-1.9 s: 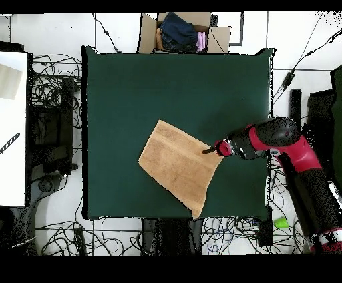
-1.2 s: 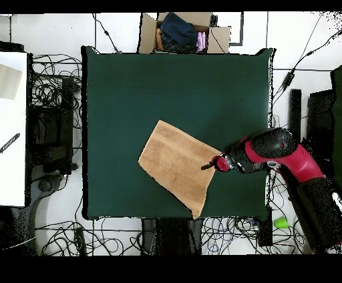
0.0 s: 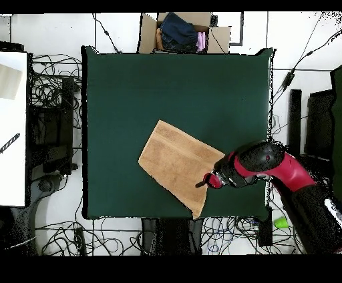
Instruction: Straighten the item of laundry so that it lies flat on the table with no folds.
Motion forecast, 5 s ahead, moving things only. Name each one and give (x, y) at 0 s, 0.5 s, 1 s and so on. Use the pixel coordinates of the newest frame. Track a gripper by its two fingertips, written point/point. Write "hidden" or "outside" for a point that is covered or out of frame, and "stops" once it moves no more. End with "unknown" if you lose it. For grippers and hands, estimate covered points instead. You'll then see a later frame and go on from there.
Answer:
gripper: (199, 185)/(204, 180) (198, 187)/(204, 181) (196, 188)/(202, 183) (194, 190)/(200, 184) (192, 189)/(198, 183) (188, 192)/(194, 186) (185, 196)/(191, 190) (185, 201)/(191, 194) (185, 204)/(191, 197) (188, 198)/(194, 192) (192, 188)/(198, 182)

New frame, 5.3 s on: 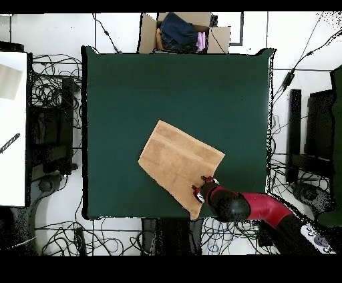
gripper: (193, 186)/(200, 179) (194, 188)/(201, 180) (193, 189)/(199, 181) (194, 191)/(200, 183) (192, 191)/(198, 184) (191, 189)/(197, 182) (191, 188)/(197, 180) (193, 190)/(199, 182) (196, 191)/(202, 184) (199, 192)/(206, 185) (208, 198)/(215, 191)

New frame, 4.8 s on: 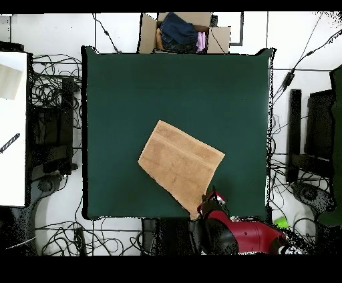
gripper: (204, 195)/(211, 189) (209, 198)/(216, 192) (208, 199)/(215, 193) (206, 194)/(213, 188) (209, 193)/(216, 188) (212, 200)/(219, 195) (214, 230)/(223, 224) (194, 243)/(203, 236) (184, 246)/(192, 239) (182, 241)/(191, 235) (185, 235)/(194, 230)

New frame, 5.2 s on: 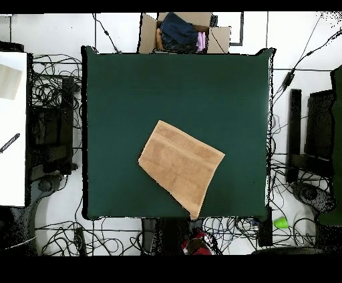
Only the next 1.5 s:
gripper: (186, 235)/(194, 229) (191, 234)/(199, 229) (195, 232)/(204, 227) (202, 229)/(210, 225)

